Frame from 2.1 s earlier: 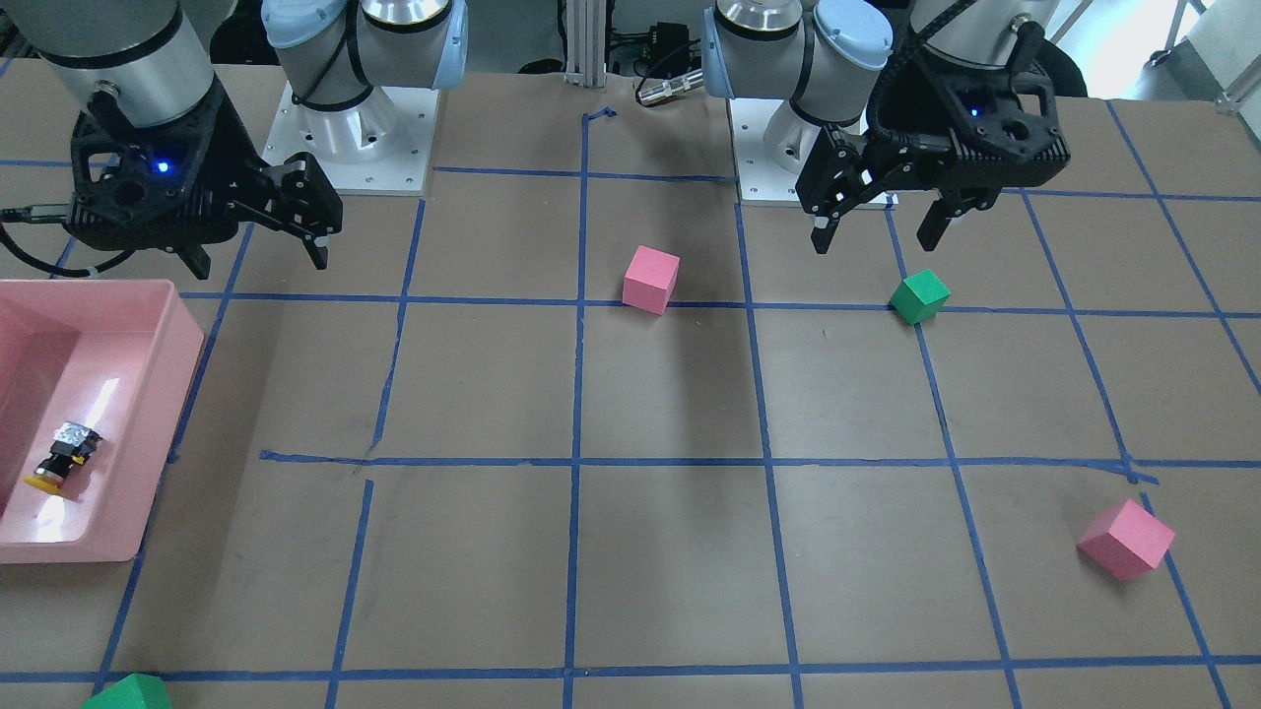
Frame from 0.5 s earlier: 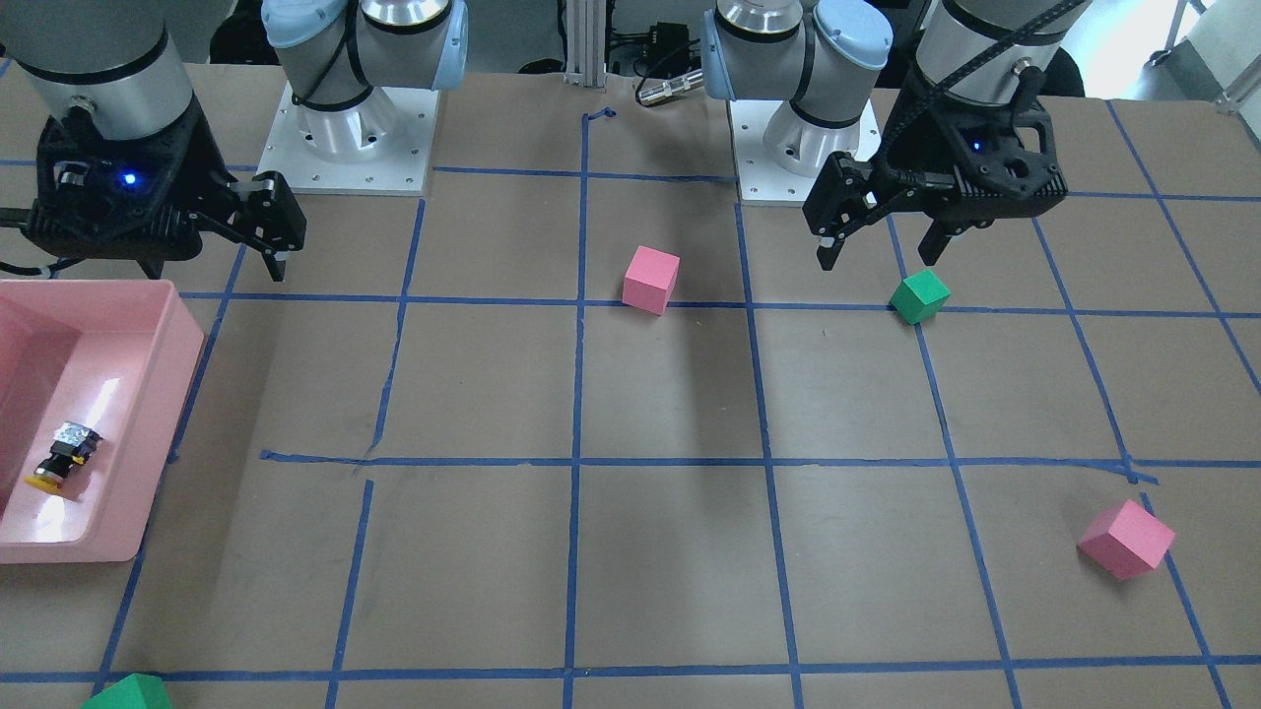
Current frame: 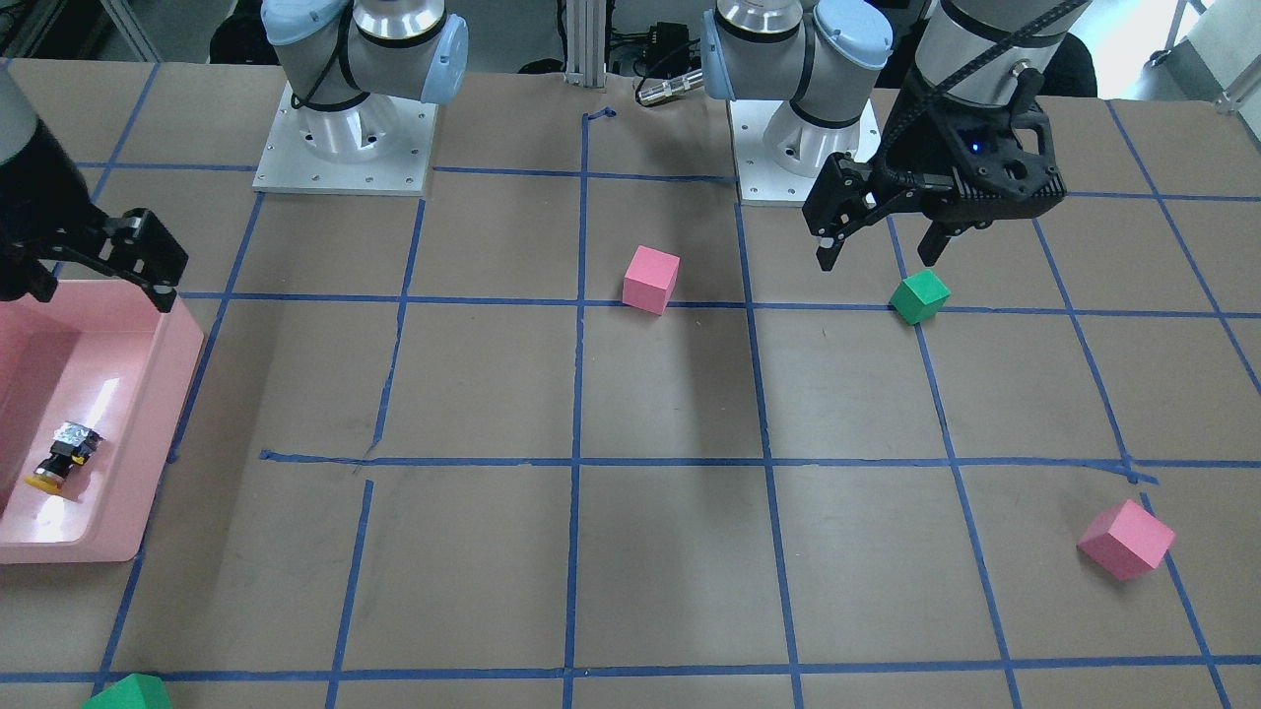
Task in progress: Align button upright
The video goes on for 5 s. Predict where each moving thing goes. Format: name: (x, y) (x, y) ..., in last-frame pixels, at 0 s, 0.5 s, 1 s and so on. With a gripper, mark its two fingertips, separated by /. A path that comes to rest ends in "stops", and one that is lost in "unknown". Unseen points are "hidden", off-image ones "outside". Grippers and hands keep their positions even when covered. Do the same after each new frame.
robot's right gripper: (143, 308)/(33, 298) (46, 322)/outside (1, 344)/outside (23, 380)/outside (45, 387)/outside (33, 390)/outside (50, 418)/outside (78, 439)/(0, 430) (71, 429)/outside (84, 424)/(8, 419) (81, 418)/(6, 409)

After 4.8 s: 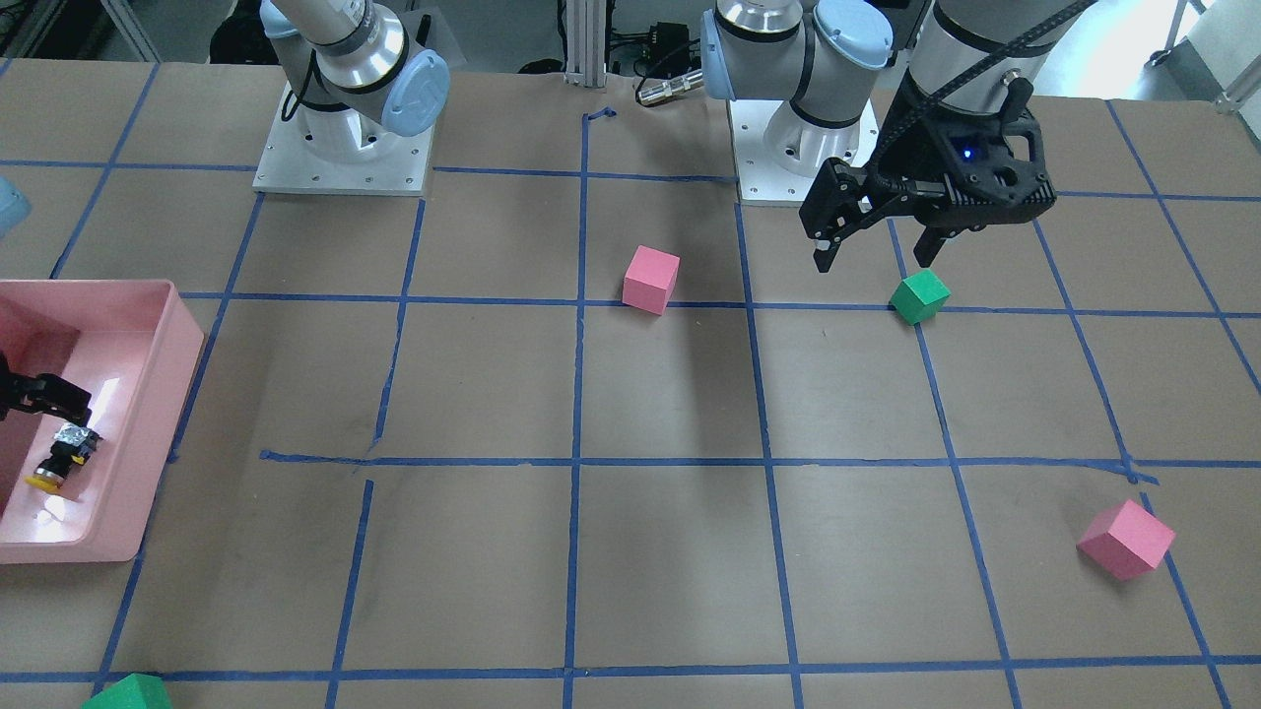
robot's right gripper: (82, 419)/(6, 412) (80, 420)/(10, 402) (62, 408)/outside (51, 403)/outside (39, 406)/outside (2, 439)/outside (7, 469)/outside (34, 475)/outside (37, 469)/outside stops

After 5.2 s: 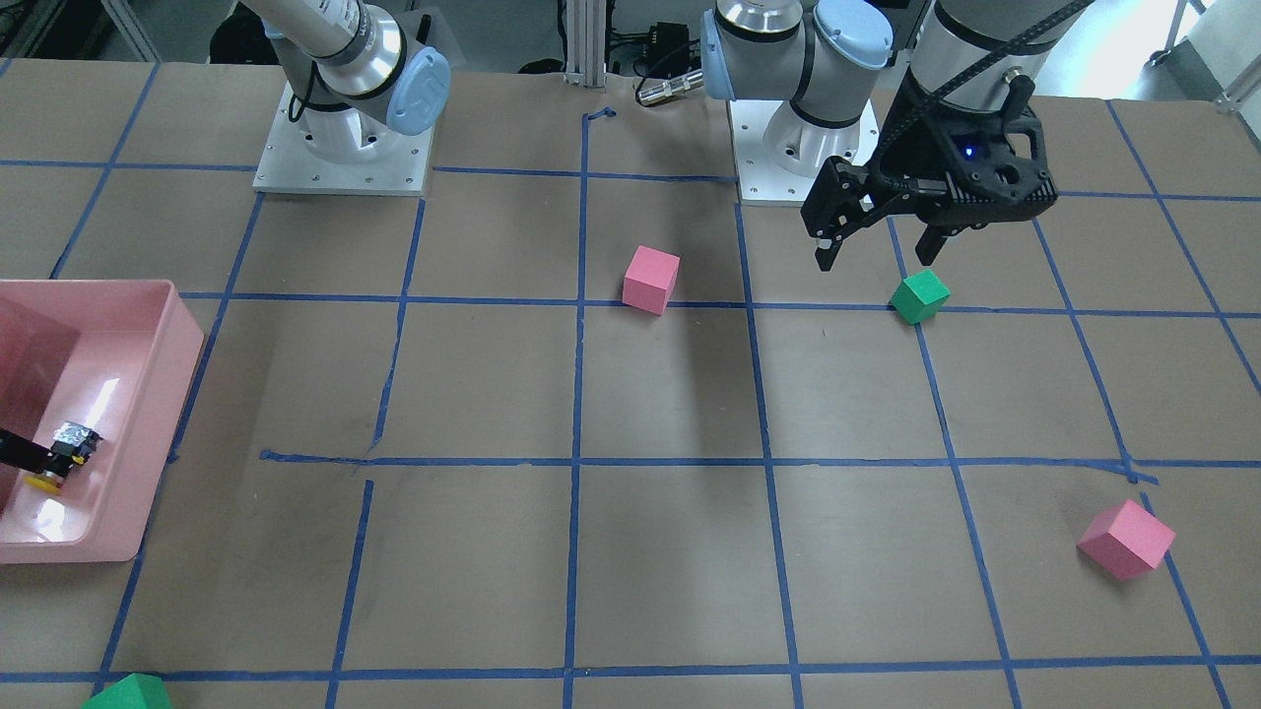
robot's right gripper: (38, 464)/outside (35, 460)/outside (35, 461)/outside (36, 462)/outside (42, 467)/outside (52, 475)/outside (61, 478)/outside (67, 480)/(1, 459) (70, 480)/(4, 459) (74, 479)/(9, 459) (83, 479)/(18, 460)

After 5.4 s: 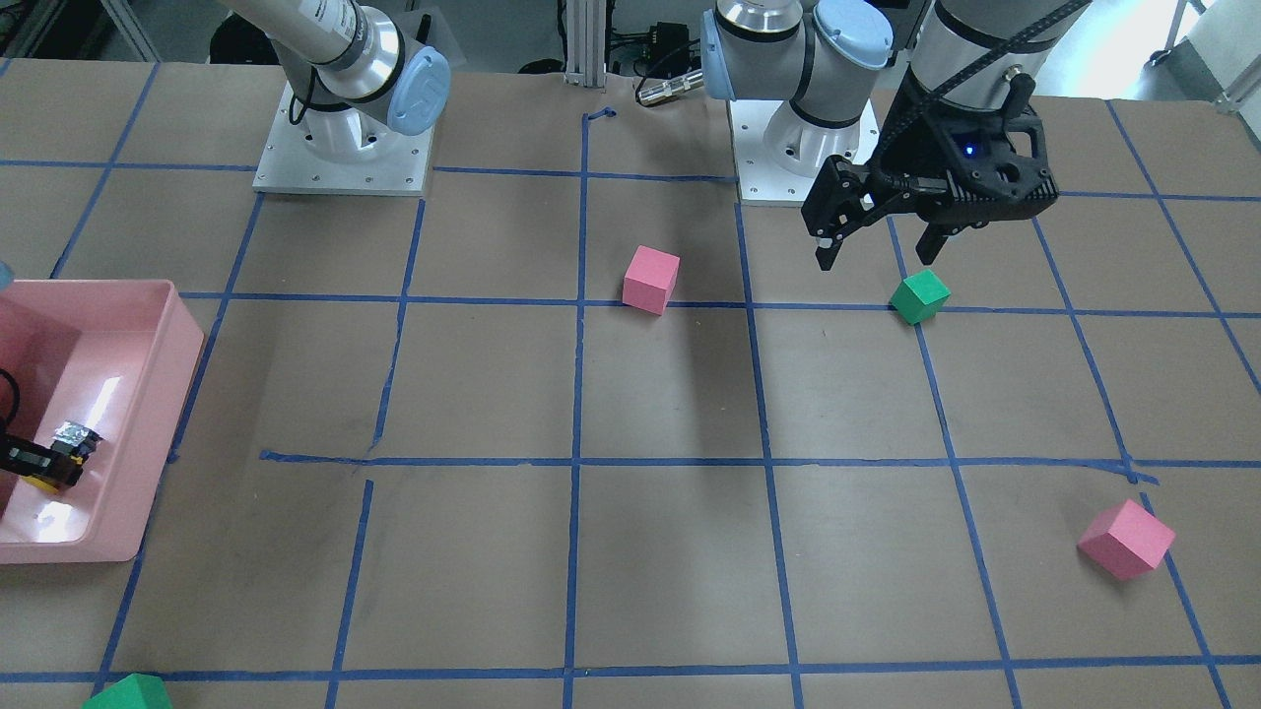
black push button with yellow cap: (63, 457) (50, 438) (36, 418) (16, 369) (84, 413) (179, 451) (291, 485) (395, 516) (446, 528) (497, 541) (519, 536)
robot's right gripper: (75, 476)/(37, 465) (62, 473)/(38, 466) (46, 438)/(21, 431) (23, 391)/outside (87, 404)/(51, 403) (244, 488)/(208, 495) (363, 513)/(330, 522) (425, 514)/(395, 523) (488, 543)/(458, 551) (528, 533)/(502, 549) (531, 526)/(520, 554)

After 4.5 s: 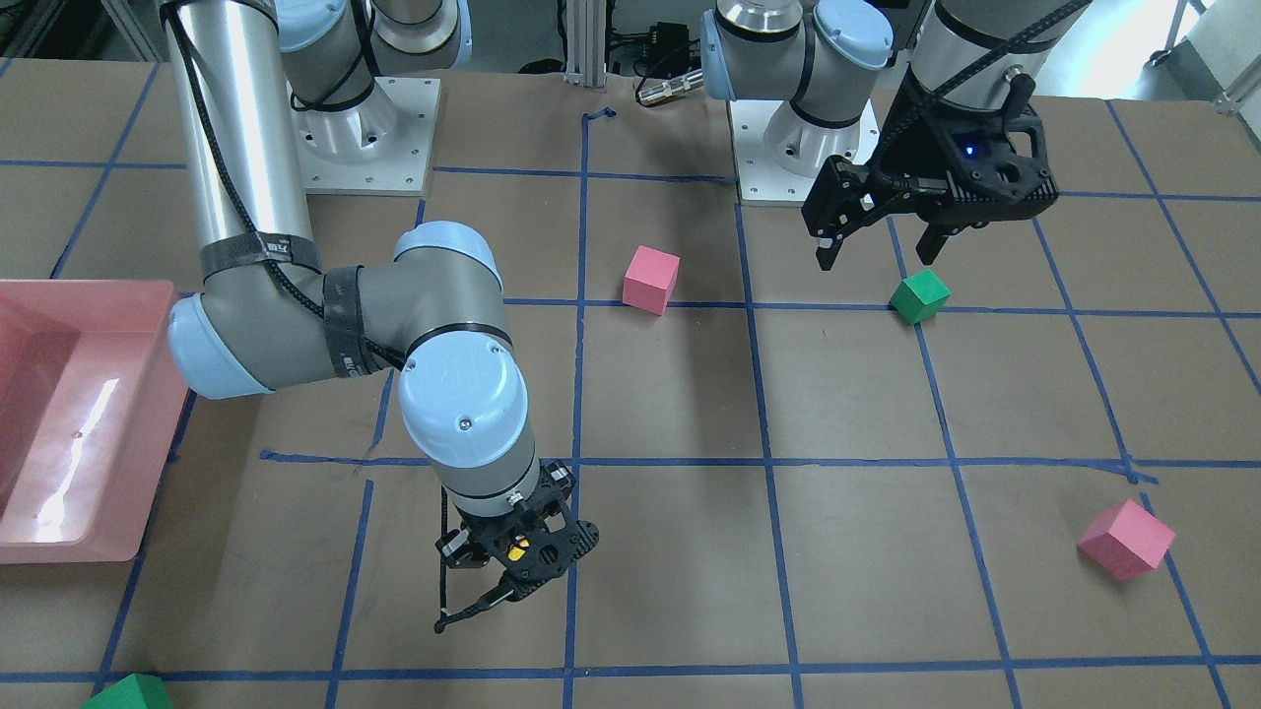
black push button with yellow cap: (500, 542) (521, 535) (542, 528) (574, 510) (591, 505) (602, 506) stops
robot's right gripper: (529, 532)/(504, 550) (533, 526)/(522, 554) (560, 513)/(565, 540) (585, 493)/(604, 511) (579, 480)/(603, 489) (598, 485)/(623, 491) (595, 505)/(621, 507) (598, 506)/(623, 507) (595, 497)/(630, 497) (584, 483)/(657, 483) (561, 449)/(637, 470)

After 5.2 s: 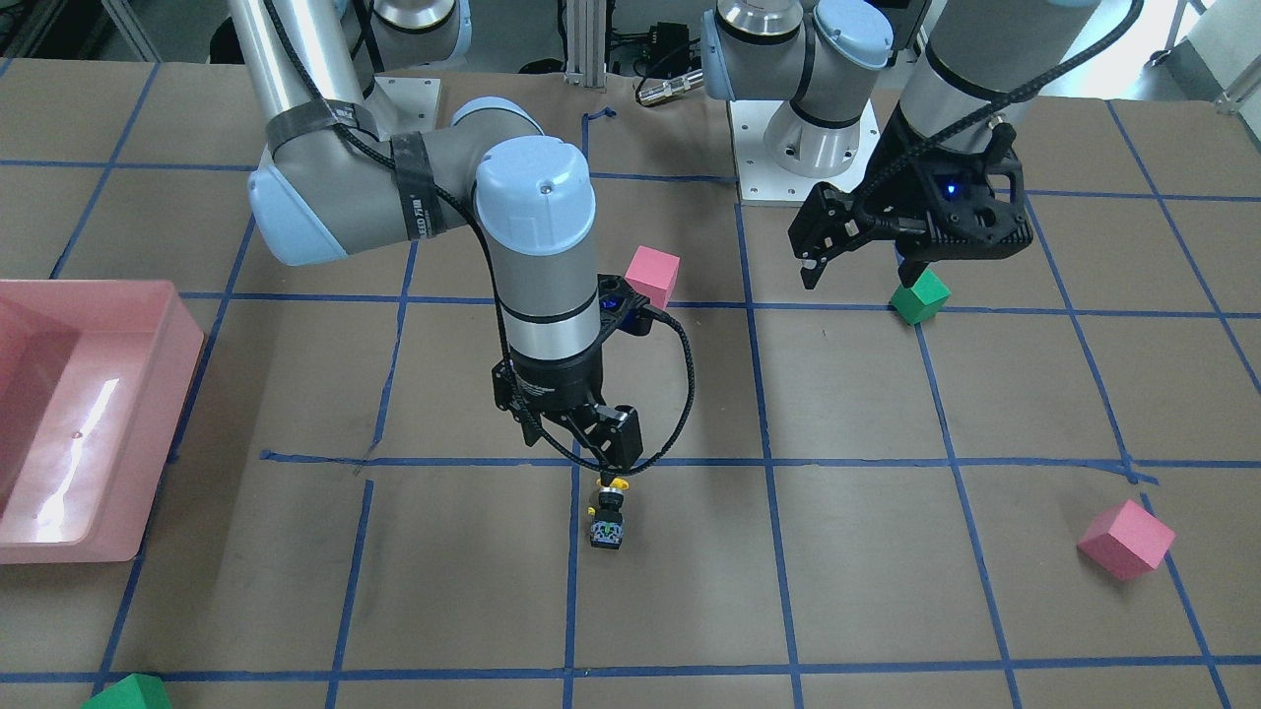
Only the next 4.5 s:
robot's left gripper: (916, 274)/(817, 282) (889, 350)/(795, 354) (837, 408)/(746, 411) (760, 438)/(674, 443) (681, 467)/(601, 472) (661, 486)/(586, 492) (658, 494)/(589, 499) (654, 495)/(588, 500) (631, 495)/(599, 497) (633, 495)/(601, 496)
robot's right gripper: (535, 441)/(602, 479) (427, 464)/(419, 541) (302, 490)/(202, 552) (188, 451)/(74, 462) (164, 347)/(57, 330) (218, 294)/(112, 280) (292, 286)/(191, 279) (318, 284)/(222, 281) (317, 287)/(221, 283) (313, 297)/(215, 293)

